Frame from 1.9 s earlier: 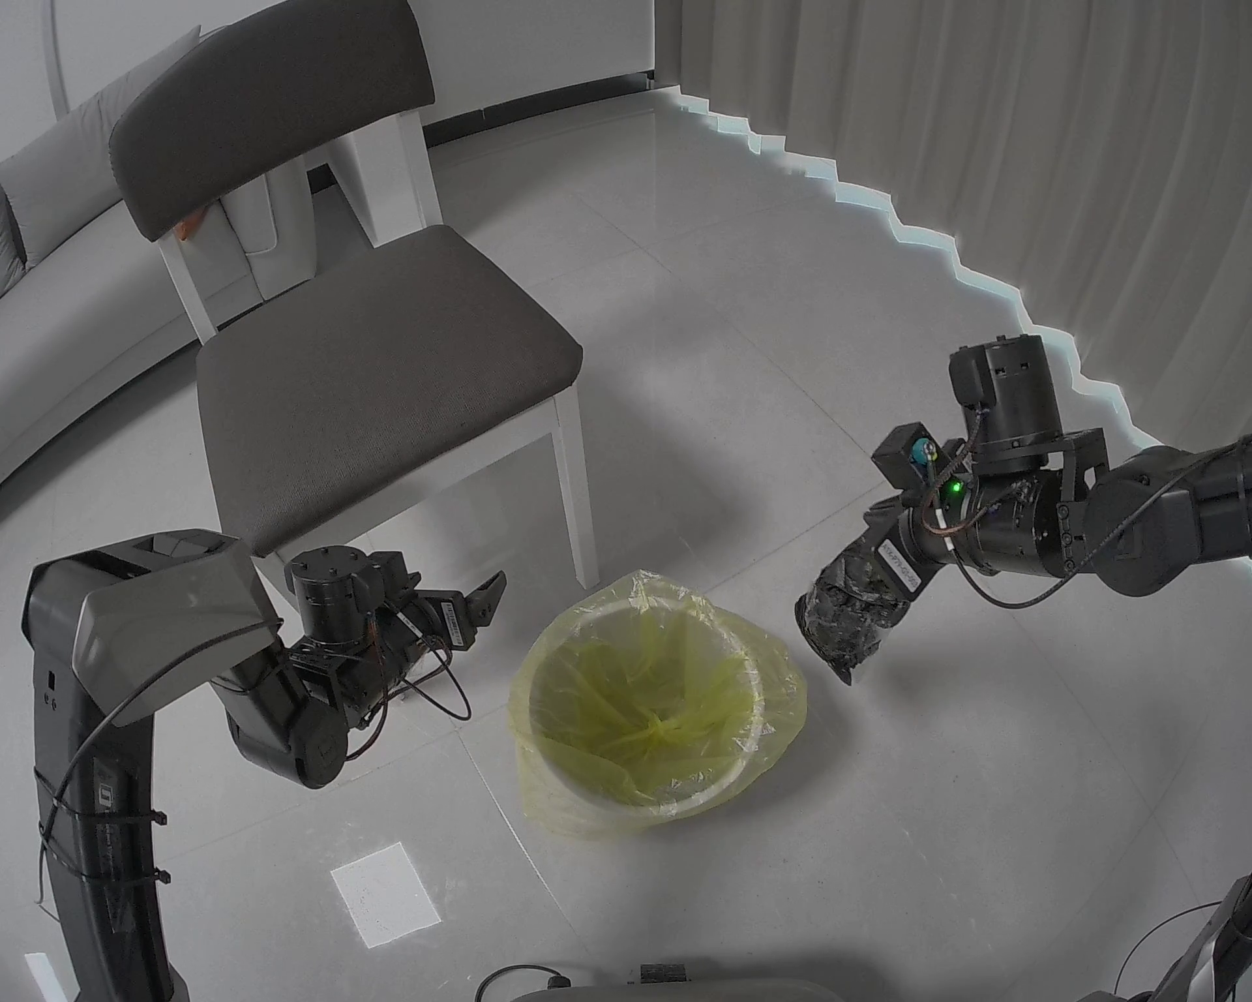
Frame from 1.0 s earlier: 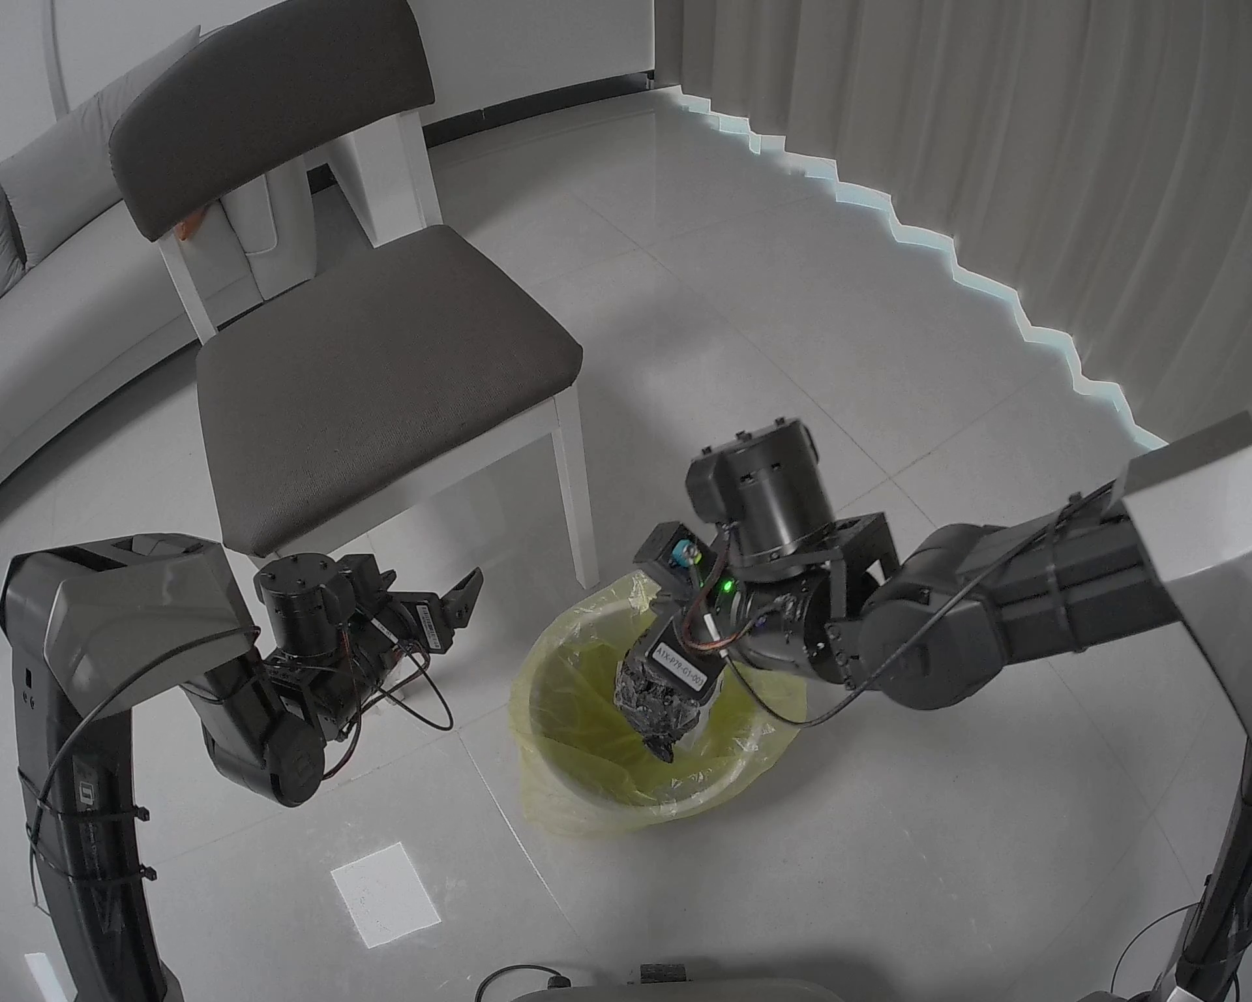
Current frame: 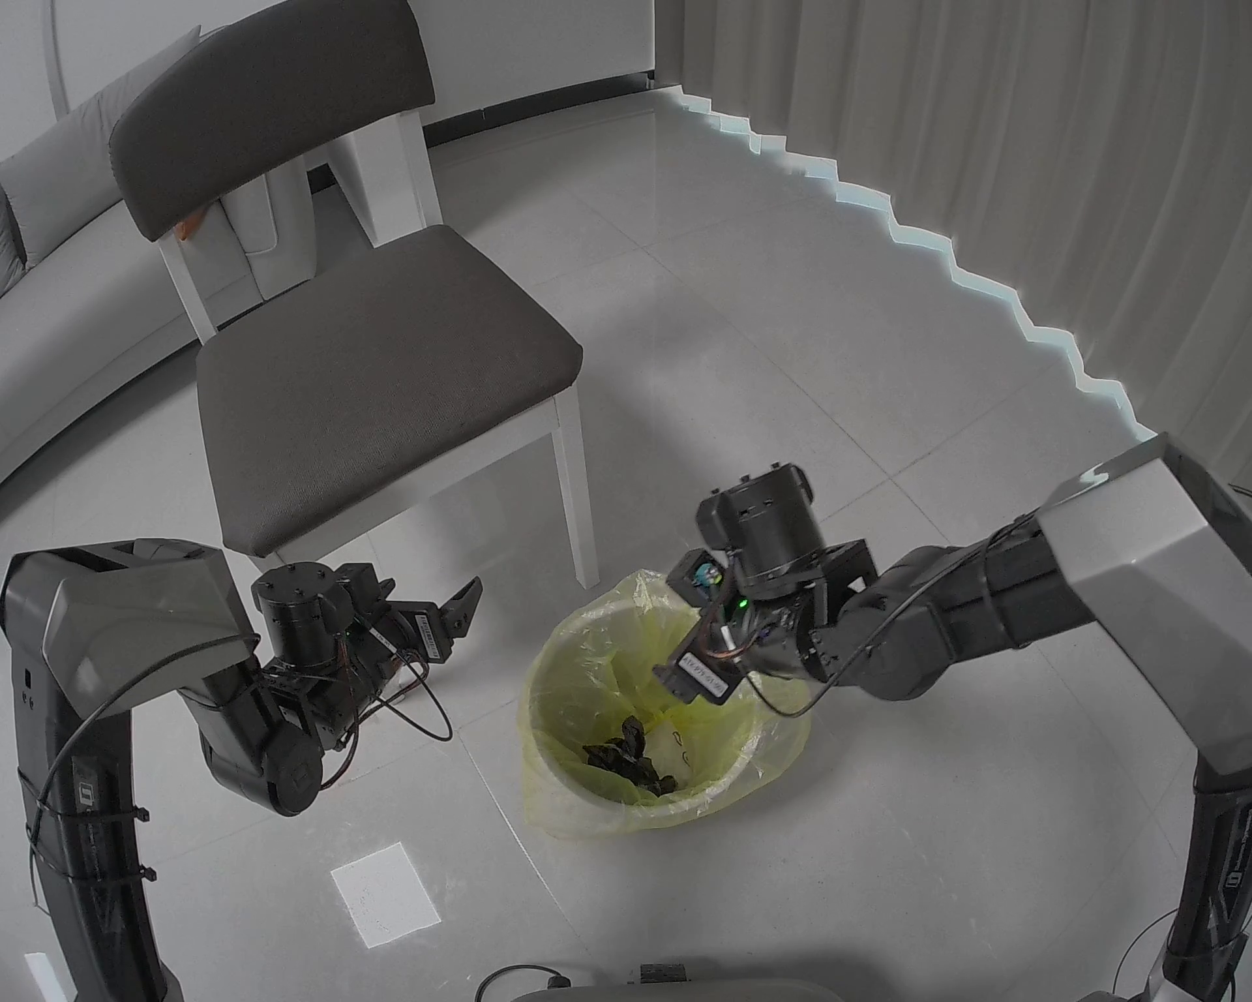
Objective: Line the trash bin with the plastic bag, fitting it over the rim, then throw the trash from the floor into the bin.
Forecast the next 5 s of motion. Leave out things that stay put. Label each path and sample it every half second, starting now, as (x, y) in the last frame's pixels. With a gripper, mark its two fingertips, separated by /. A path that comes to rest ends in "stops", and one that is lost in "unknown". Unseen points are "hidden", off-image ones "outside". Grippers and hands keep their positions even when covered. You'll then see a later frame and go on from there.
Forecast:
yellow plastic bag: (655, 708) (650, 708) (646, 708) (642, 708) (642, 708) (642, 708) (642, 708) (642, 708) (636, 718) stops
robot's left gripper: (396, 587)/(478, 589) (422, 598)/(504, 603) (418, 607)/(499, 613) (417, 605)/(498, 611) (418, 603)/(500, 609) (408, 608)/(492, 613) (393, 607)/(479, 613) (393, 602)/(479, 608) (404, 592)/(490, 598) (464, 582)/(545, 590) (520, 601)/(596, 619)
robot's right gripper: (659, 664)/(728, 582) (803, 665)/(868, 598) (774, 692)/(834, 629) (754, 664)/(810, 610) (791, 644)/(850, 590) (707, 572)/(782, 527) (697, 577)/(771, 536) (712, 607)/(781, 567) (710, 634)/(776, 595) (768, 624)/(834, 582) (819, 618)/(888, 569)

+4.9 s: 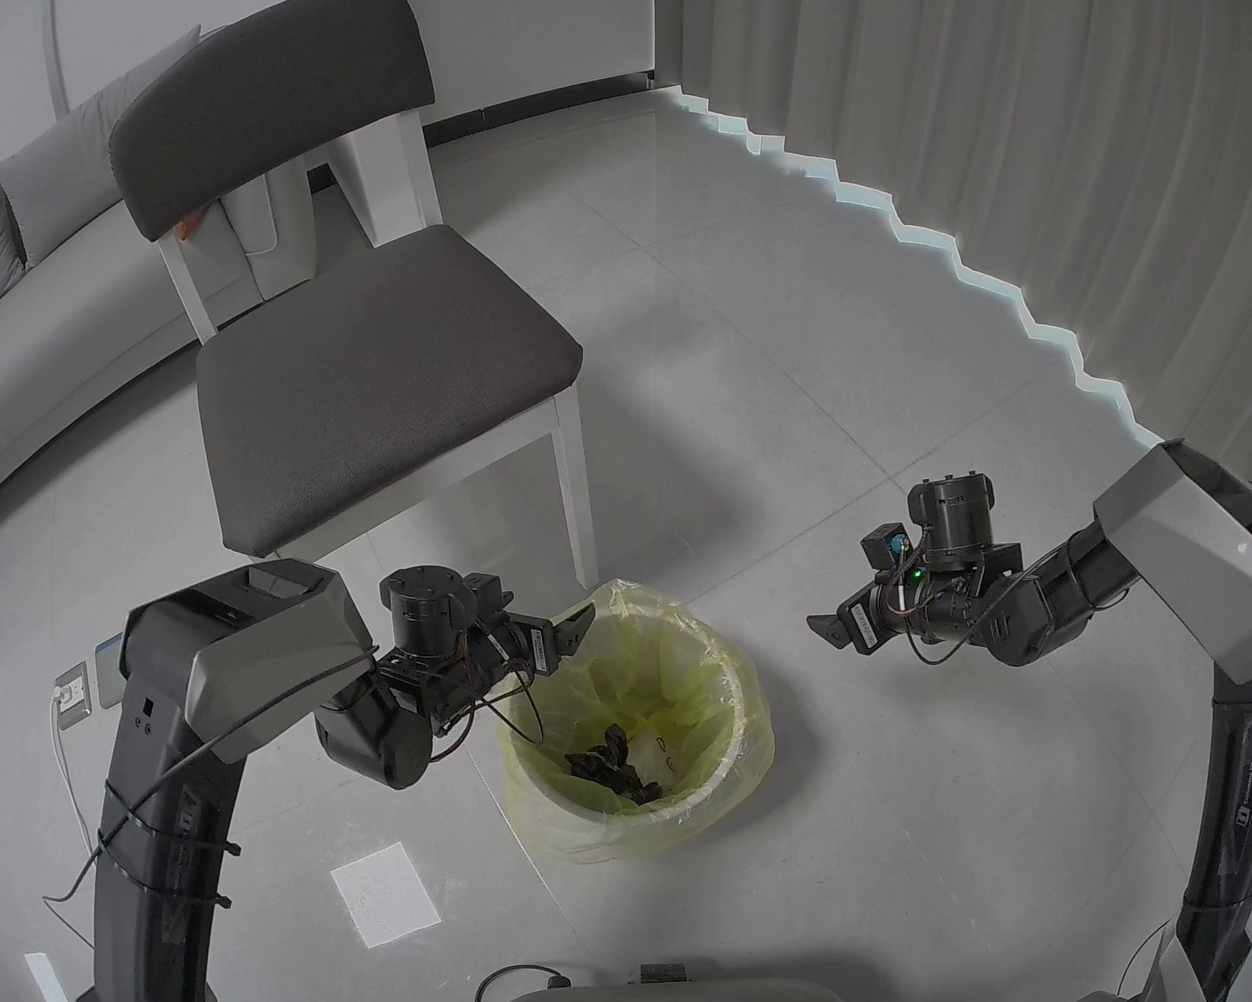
robot's left gripper: (513, 599)/(590, 614) (519, 596)/(594, 611) (504, 595)/(577, 609) (488, 602)/(558, 613) (457, 604)/(525, 612) (406, 617)/(475, 629) (353, 613)/(417, 641) (173, 486)/(222, 495) (85, 545)/(110, 548) (102, 791)/(114, 916) (169, 952)/outside
robot's right gripper: (813, 617)/(881, 570) (842, 622)/(911, 572) (849, 630)/(917, 580) (849, 635)/(917, 584) (849, 634)/(917, 581) (851, 621)/(924, 566) (991, 591)/(1073, 548) (1173, 672)/(1244, 630) (1207, 798)/outside (1186, 837)/(1244, 782) (1169, 867)/(1228, 795)

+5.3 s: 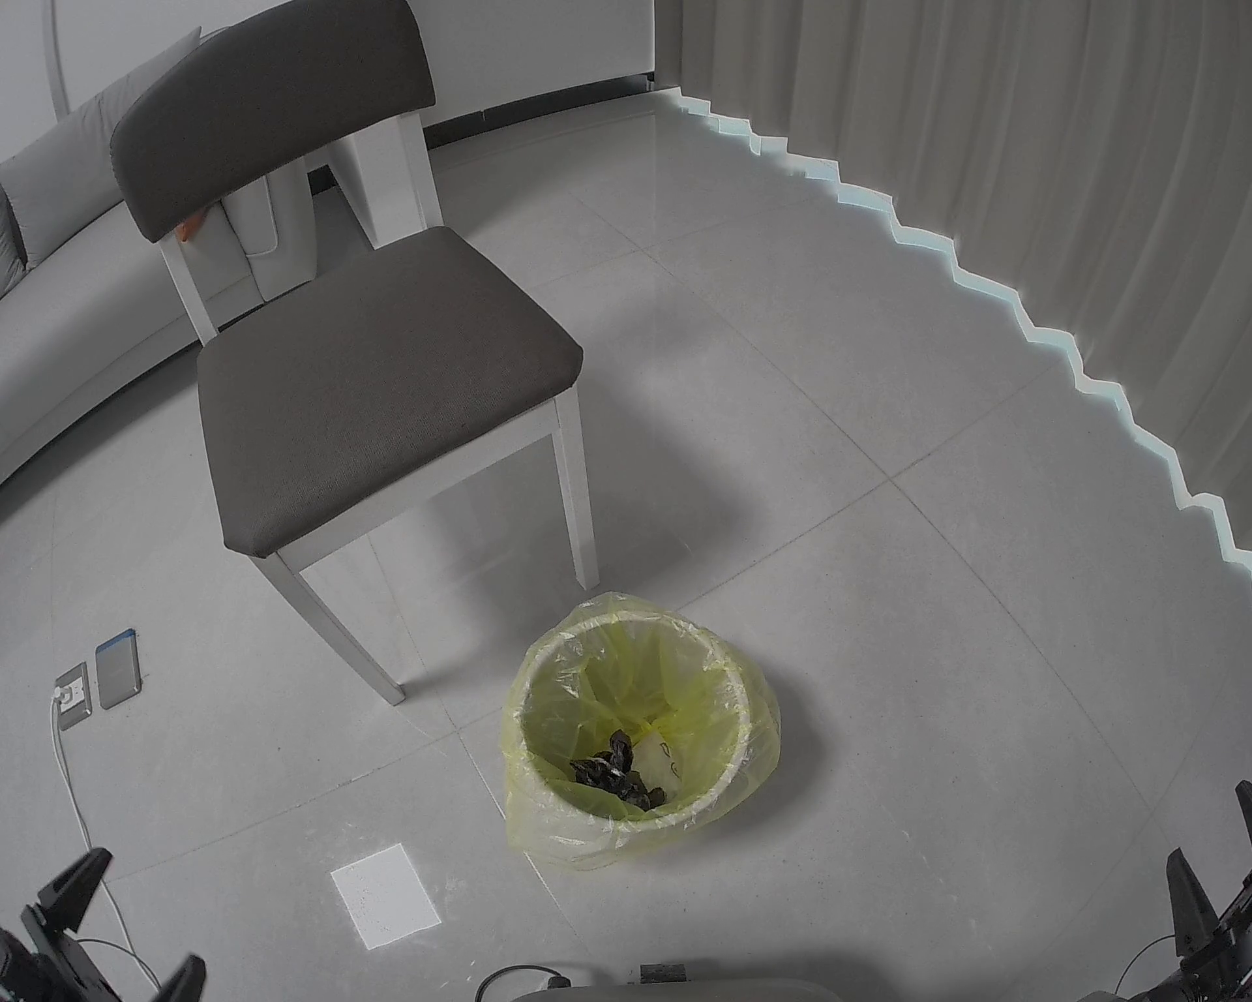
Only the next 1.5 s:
robot's left gripper: (116, 861)/(207, 970) (63, 839)/(153, 887) stops
robot's right gripper: (1180, 849)/(1241, 786) (1199, 821)/outside (1178, 843)/(1245, 795) (1188, 832)/(1250, 794)

